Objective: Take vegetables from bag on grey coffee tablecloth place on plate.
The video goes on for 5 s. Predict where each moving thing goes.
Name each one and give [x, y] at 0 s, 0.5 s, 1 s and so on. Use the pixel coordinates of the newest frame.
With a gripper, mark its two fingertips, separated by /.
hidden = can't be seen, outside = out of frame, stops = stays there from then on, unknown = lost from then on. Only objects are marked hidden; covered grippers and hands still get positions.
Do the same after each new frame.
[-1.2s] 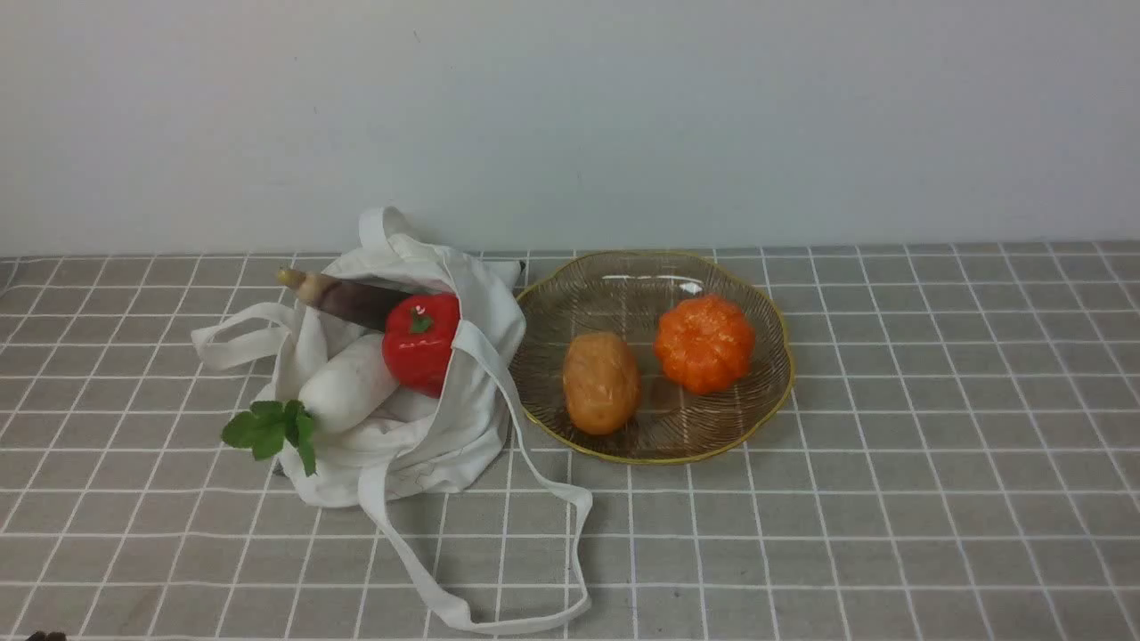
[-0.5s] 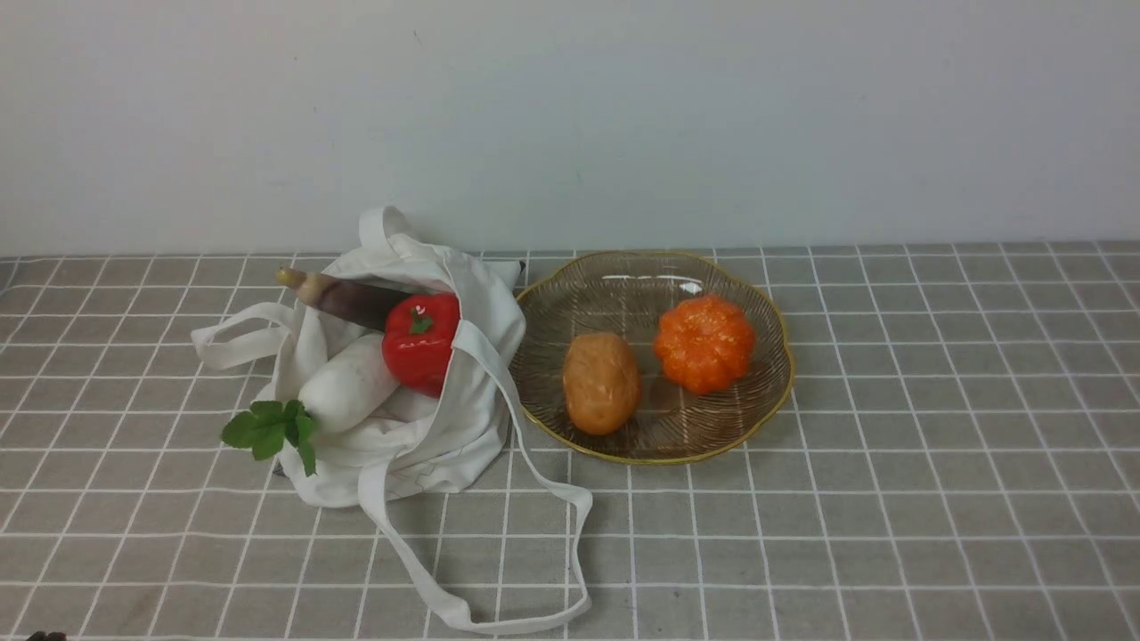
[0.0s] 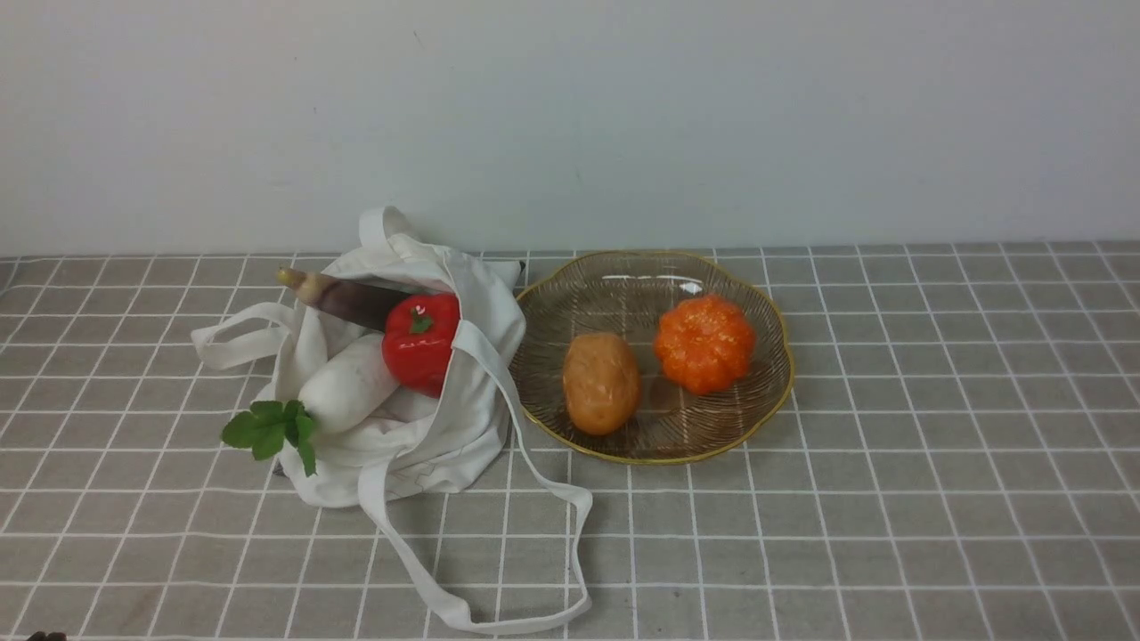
red bell pepper: [422, 344] [422, 344] [422, 344] [422, 344] [422, 344] [422, 344] [422, 345] [425, 343] [422, 333] [427, 269] [529, 240]
robot's left gripper: outside outside [149, 585]/[149, 585] [160, 402]/[160, 402] [286, 342]/[286, 342] [372, 315]/[415, 322] [384, 316]/[456, 327] [409, 319]/[479, 324] [415, 317]/[479, 322] [337, 212]/[413, 226] [534, 194]/[605, 211]

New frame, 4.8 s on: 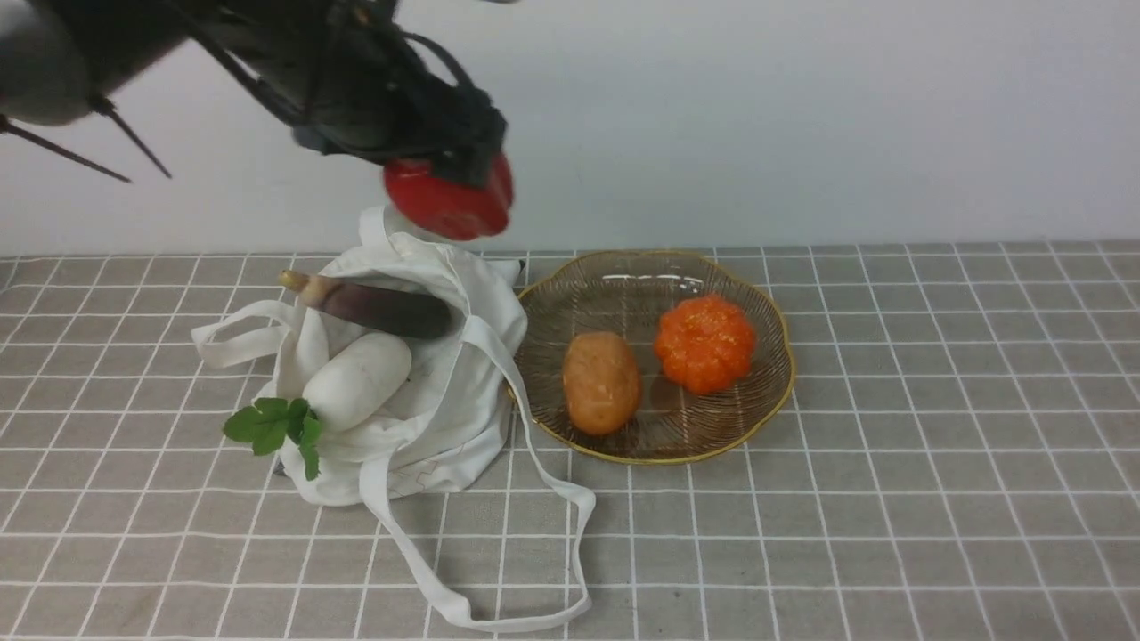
red bell pepper: [449, 191] [611, 295] [619, 313] stops
robot's left gripper: [416, 144]/[494, 160] [595, 265]/[660, 279] [590, 256]/[671, 274] [563, 126]/[595, 133] [332, 306]/[332, 306] [130, 592]/[130, 592] [144, 634]/[144, 634] outside outside outside outside

